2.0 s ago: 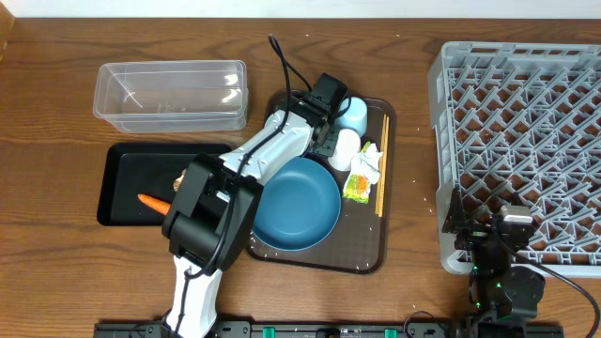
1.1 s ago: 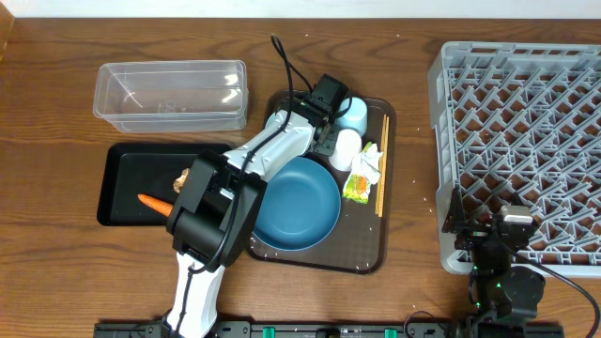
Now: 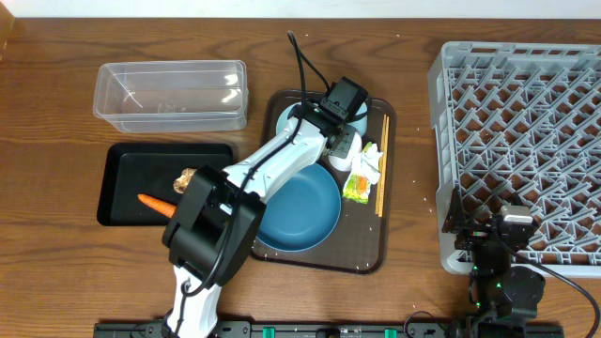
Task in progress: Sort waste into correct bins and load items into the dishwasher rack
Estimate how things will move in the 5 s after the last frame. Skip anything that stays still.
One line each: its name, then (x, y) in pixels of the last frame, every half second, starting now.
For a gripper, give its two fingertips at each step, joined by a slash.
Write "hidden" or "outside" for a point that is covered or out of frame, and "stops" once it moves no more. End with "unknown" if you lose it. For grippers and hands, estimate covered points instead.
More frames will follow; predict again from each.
small light blue bowl: (303, 126) (285, 113) (229, 120) (195, 148) (188, 165) (189, 167) (190, 164) (190, 161) (186, 160) (183, 161) (181, 164)
white rice: hidden hidden hidden (194, 153) (184, 169) (180, 178) (182, 186) stops
left gripper: (325, 133)/(332, 137) (307, 117)/(314, 120) (249, 112)/(256, 114) (208, 129)/(215, 128) (197, 144)/(203, 141) (196, 149)/(201, 145) (195, 149)/(200, 145) (193, 147)/(198, 143) (187, 146)/(191, 141) (182, 146)/(186, 141) (179, 147)/(182, 141)

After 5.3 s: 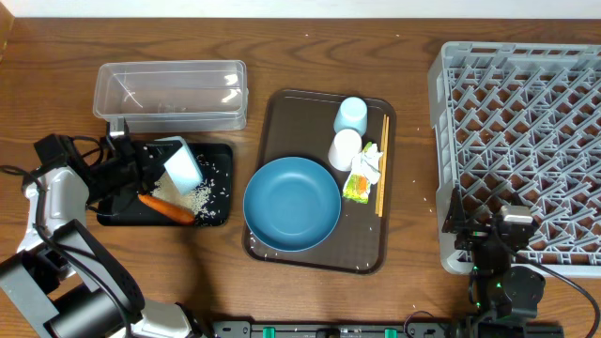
small light blue bowl: (180, 165) (181, 166) (179, 163) (177, 165) (177, 177) (178, 171) (175, 172) (178, 168) (182, 167) (204, 182) (179, 174)
left gripper: (177, 147)/(180, 142) (175, 148)/(179, 142) (173, 144)/(174, 138) (172, 148)/(174, 142) (176, 160)/(179, 154) (176, 154)/(179, 148) (175, 155)/(178, 149) (176, 151)/(178, 146) (178, 152)/(182, 146) (208, 166)/(213, 161) (193, 162)/(200, 157)

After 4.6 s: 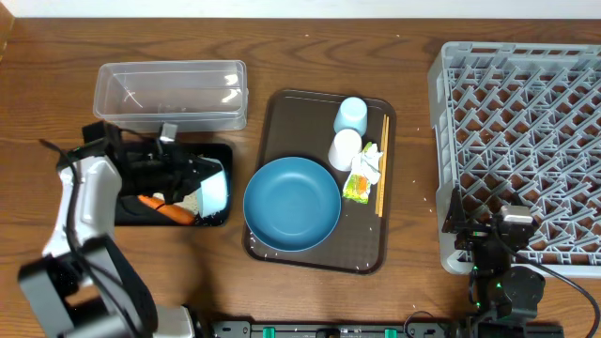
small light blue bowl: (210, 187) (167, 169) (200, 130) (260, 90) (292, 106) (293, 117) (292, 124) stops
left gripper: (217, 170)/(222, 165) (185, 160)/(192, 154) (221, 127)/(229, 127) (284, 101)/(291, 104) (314, 117)/(320, 120) (313, 127)/(321, 131) (310, 131)/(323, 138) (293, 130)/(314, 140) (292, 175)/(310, 184) (341, 188)/(358, 205) (357, 186)/(375, 204)

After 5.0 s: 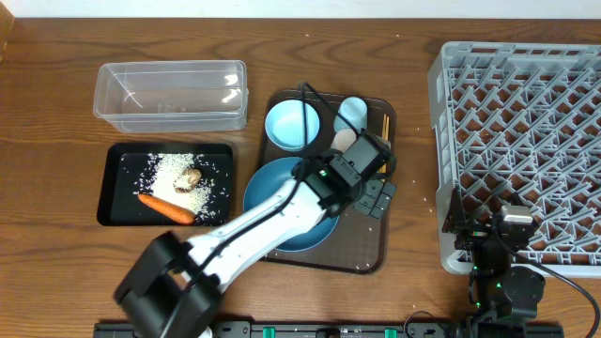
yellow-green snack wrapper: hidden hidden (361, 174) (361, 174) (362, 174) (349, 144) (335, 115) (263, 67) (156, 32) (153, 58) (183, 80)
crumpled white napkin: hidden hidden (367, 164) (369, 167) (371, 172) (380, 180) (390, 188) (395, 192) stops
left gripper: (357, 186)/(375, 204) (355, 184)/(373, 201) (355, 184)/(370, 197) (359, 185)/(366, 192) (360, 184)/(365, 190) (344, 161)/(350, 166) (329, 138)/(336, 143) (258, 97)/(266, 100) (159, 65)/(167, 65) (153, 79)/(164, 77) (167, 82)/(185, 78)

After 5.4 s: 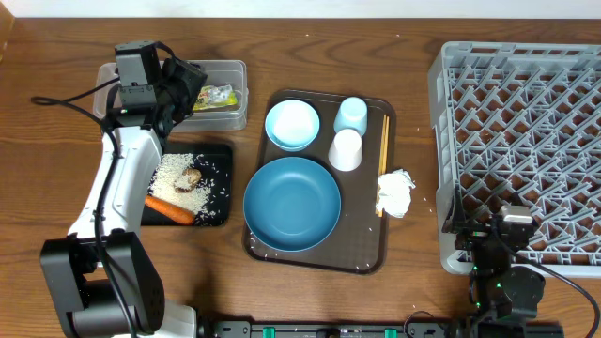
crumpled white napkin: (395, 192) (395, 192) (395, 192) (395, 192) (395, 192) (395, 192) (395, 192) (396, 188) (399, 172) (304, 79) hidden
left gripper: (178, 85)/(203, 79) (263, 118)/(287, 126) (325, 153)/(346, 168) (371, 190)/(389, 207) (376, 188)/(393, 206) (380, 187)/(396, 204) (382, 190)/(393, 201) (385, 189)/(392, 197) (387, 176)/(395, 184) (292, 88)/(301, 95) (147, 96)/(159, 96)

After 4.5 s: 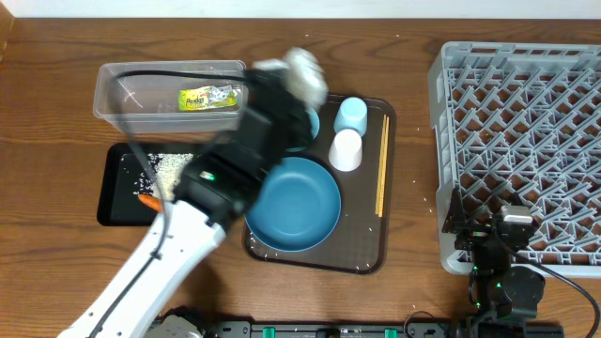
crumpled white napkin: (304, 79) hidden hidden hidden (146, 112) stops
left gripper: (292, 88)/(301, 95) (147, 96)/(159, 96) (144, 101)/(157, 101) (152, 110)/(185, 110) (146, 167)/(176, 166) (131, 181)/(159, 177) stops
right gripper: (456, 190)/(516, 193) (456, 190)/(516, 193) (456, 190)/(516, 193) (456, 190)/(516, 193) (456, 190)/(516, 193) (451, 191)/(508, 191) (429, 203)/(474, 184) (432, 211)/(456, 178) (426, 165)/(448, 135) (360, 158)/(349, 125) (335, 158)/(335, 127)

